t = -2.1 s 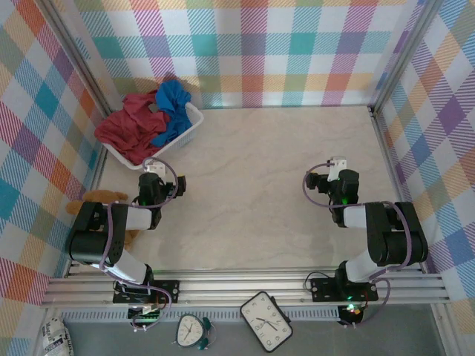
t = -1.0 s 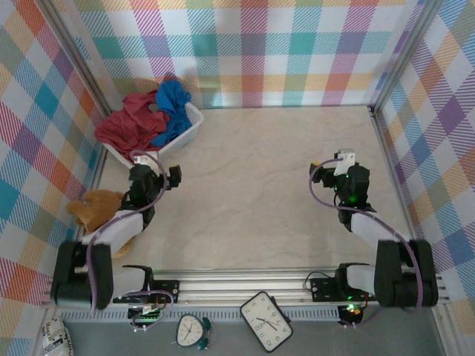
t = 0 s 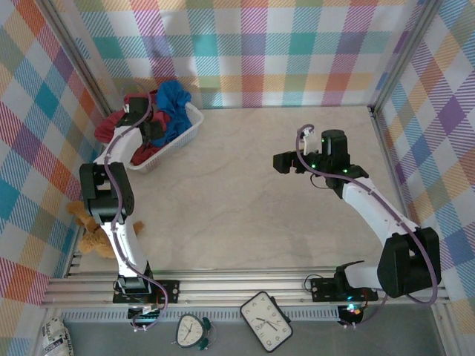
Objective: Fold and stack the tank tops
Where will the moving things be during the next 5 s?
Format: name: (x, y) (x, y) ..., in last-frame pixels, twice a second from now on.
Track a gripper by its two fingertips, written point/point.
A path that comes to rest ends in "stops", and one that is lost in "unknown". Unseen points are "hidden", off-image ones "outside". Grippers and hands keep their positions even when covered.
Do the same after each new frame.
red tank top: (138, 123) (138, 123) (138, 121) (138, 112) (148, 109) (154, 124) (150, 130) (149, 131) (149, 131) (150, 124) (150, 107)
crumpled dark red top: (128, 134) (128, 134) (129, 133) (134, 126) (141, 122) (141, 132) (134, 138) stops
robot's left gripper: (131, 138)/(154, 132) (128, 123)/(141, 120) (135, 115)/(135, 115) (114, 65)/(114, 65) (118, 58)/(118, 58) (137, 100)/(139, 100) (142, 118)/(157, 115) (170, 126)/(184, 123) (174, 134)/(178, 133) (168, 110)/(168, 110) (116, 25)/(116, 25)
robot's right gripper: (274, 158)/(293, 153) (269, 157)/(288, 153) (268, 157)/(286, 153) (263, 152)/(279, 148) stops

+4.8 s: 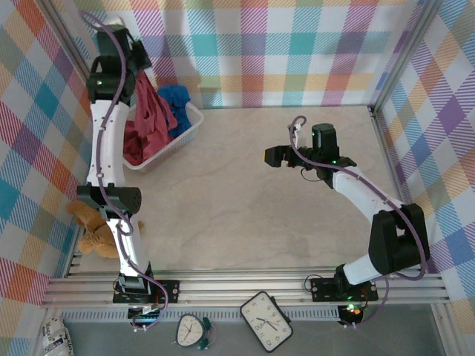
red tank top: (151, 113) (149, 98) (185, 141) (222, 183) (236, 202) (236, 202) (231, 196) (224, 185) (226, 177) (245, 176) (260, 175)
robot's left gripper: (132, 50)/(132, 50) (119, 2)/(119, 2) outside (227, 117)/(227, 117) (217, 162)/(218, 162) (213, 164)/(213, 164) (211, 167)/(211, 167) (194, 136)/(195, 136) (142, 104)/(142, 104) (161, 68)/(161, 68) (231, 102)/(232, 102)
robot's right gripper: (263, 154)/(280, 152) (263, 152)/(279, 148) (265, 147)/(282, 142) (270, 168)/(286, 159) (246, 212)/(258, 201) (237, 200)/(244, 191) (241, 201)/(241, 200) (251, 161)/(251, 161) (251, 141)/(251, 140) (270, 88)/(270, 87) (304, 127)/(304, 127)

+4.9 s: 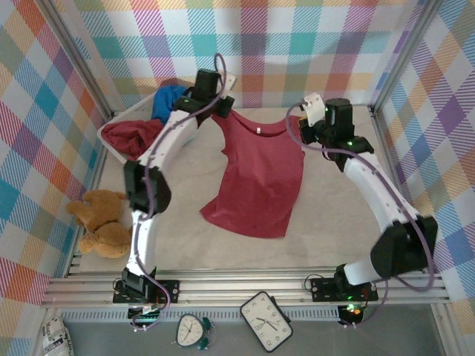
red tank top: (260, 174) (259, 177) (259, 181) (259, 182) (259, 182) (259, 182) (260, 182) (259, 183) stops
robot's left gripper: (225, 99)/(225, 99) (232, 102)/(238, 105) (206, 151)/(219, 156) (199, 203)/(209, 203) (208, 205)/(210, 204) (210, 196)/(210, 196) (215, 193)/(215, 193) (214, 190)/(214, 190) (208, 204)/(208, 204) (200, 207)/(200, 207) (200, 207)/(200, 207)
robot's right gripper: (302, 120)/(303, 120) (305, 124)/(305, 124) (294, 151)/(305, 151) (282, 183)/(295, 184) (276, 212)/(289, 212) (280, 224)/(292, 224) (287, 217)/(287, 217) (283, 193)/(284, 192) (241, 196)/(243, 195) (258, 205)/(263, 202) (254, 216)/(258, 211)

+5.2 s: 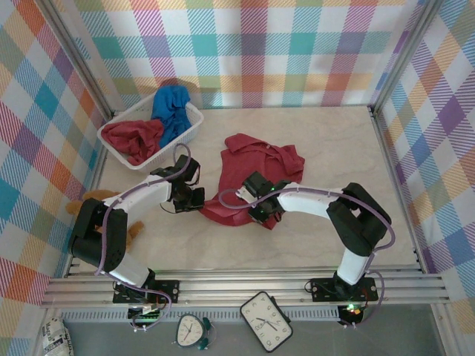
robot's right gripper: (256, 215)/(261, 209) (260, 219)/(265, 212) (257, 216)/(262, 209) (262, 208)/(264, 206) (271, 208)/(272, 207) (258, 220)/(263, 212) (263, 211)/(263, 210) (278, 200)/(278, 200) (301, 207)/(301, 207) (295, 227)/(300, 228) (286, 232)/(296, 232)

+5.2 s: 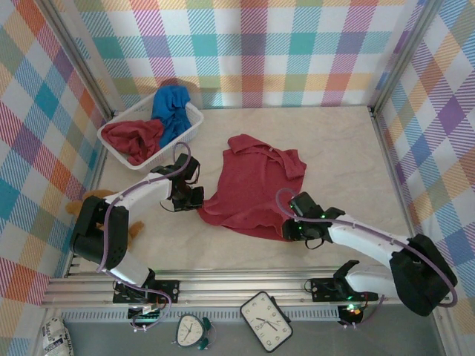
red tank top: (258, 190) (253, 177) (248, 165) (243, 152) (275, 93) (260, 163) (252, 185) (246, 191) stops
robot's left gripper: (198, 207)/(198, 207) (196, 204)/(196, 204) (172, 140)/(172, 140) (165, 89)/(165, 89) (192, 69)/(192, 69) (198, 173)/(198, 173) (188, 208)/(188, 208) (175, 210)/(183, 208) (192, 216)/(202, 214) (186, 212)/(196, 211) (191, 207)/(204, 206)
robot's right gripper: (286, 232)/(296, 232) (293, 210)/(293, 210) (301, 145)/(302, 144) (311, 92)/(312, 92) (336, 76)/(336, 76) (299, 195)/(299, 195) (287, 233)/(289, 234) (287, 224)/(292, 227) (267, 217)/(274, 218) (257, 228)/(266, 228) (264, 175)/(275, 176)

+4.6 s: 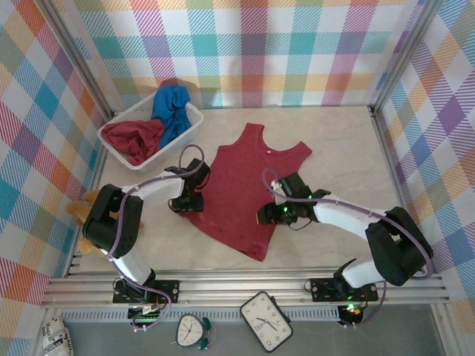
red tank top: (244, 191) (245, 191) (249, 193) (269, 205) (275, 210) stops
robot's left gripper: (183, 209)/(195, 209) (192, 211)/(205, 210) (197, 208)/(211, 208) (215, 196)/(228, 199) (214, 184)/(227, 188) (204, 171)/(213, 175) (209, 172)/(217, 176) (210, 175)/(212, 176) (211, 175)/(212, 175) (213, 174)/(213, 174) (217, 184)/(217, 184)
robot's right gripper: (259, 219)/(269, 219) (263, 175)/(274, 175) (276, 183)/(287, 185) (291, 207)/(302, 214) (294, 181)/(309, 184) (279, 163)/(290, 157) (283, 163)/(291, 157) (284, 162)/(289, 158) (286, 160)/(287, 159) (289, 157)/(289, 157) (292, 161)/(293, 160)

